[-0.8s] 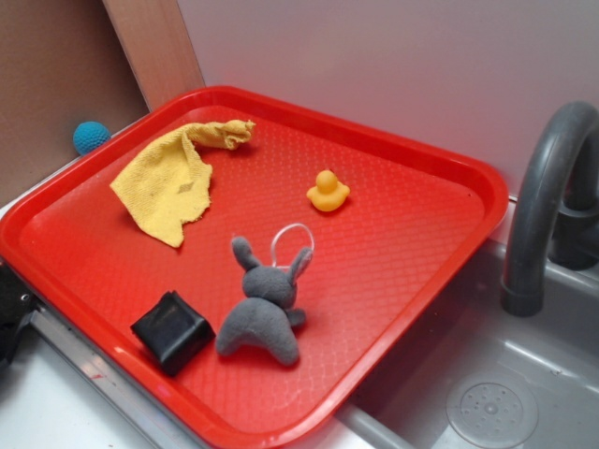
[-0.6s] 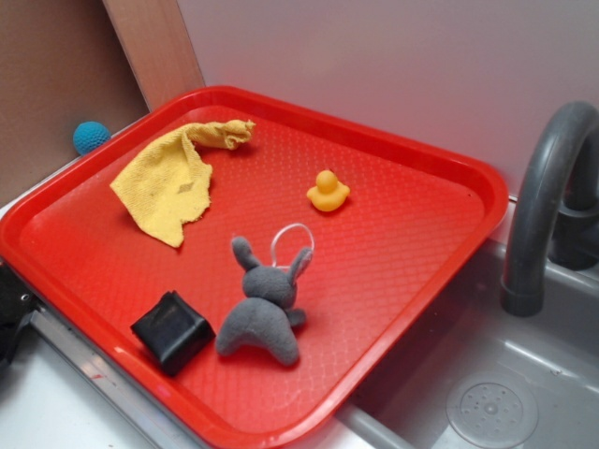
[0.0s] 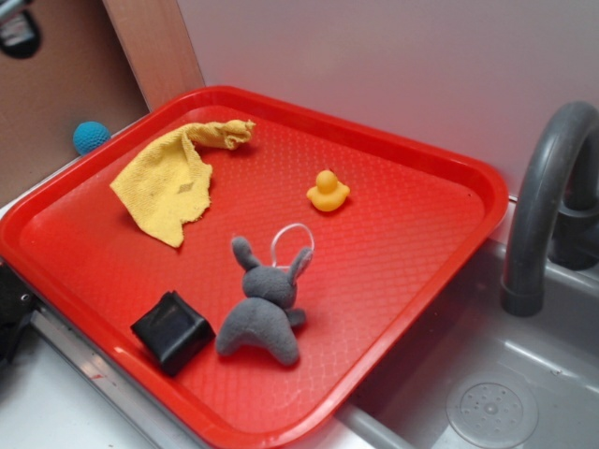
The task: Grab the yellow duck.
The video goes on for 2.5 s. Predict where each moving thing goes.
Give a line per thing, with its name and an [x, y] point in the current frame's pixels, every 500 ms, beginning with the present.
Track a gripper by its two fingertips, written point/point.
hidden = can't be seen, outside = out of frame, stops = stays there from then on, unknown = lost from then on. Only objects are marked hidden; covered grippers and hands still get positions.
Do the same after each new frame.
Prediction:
yellow rubber duck: [328, 193] [328, 193] [328, 193] [321, 187] [285, 159] [250, 132]
robot's right gripper: outside/[25, 46] [160, 65]/[194, 73] [276, 129]/[319, 147] [310, 176]/[352, 202] [320, 182]/[349, 202] [257, 137]/[289, 152]

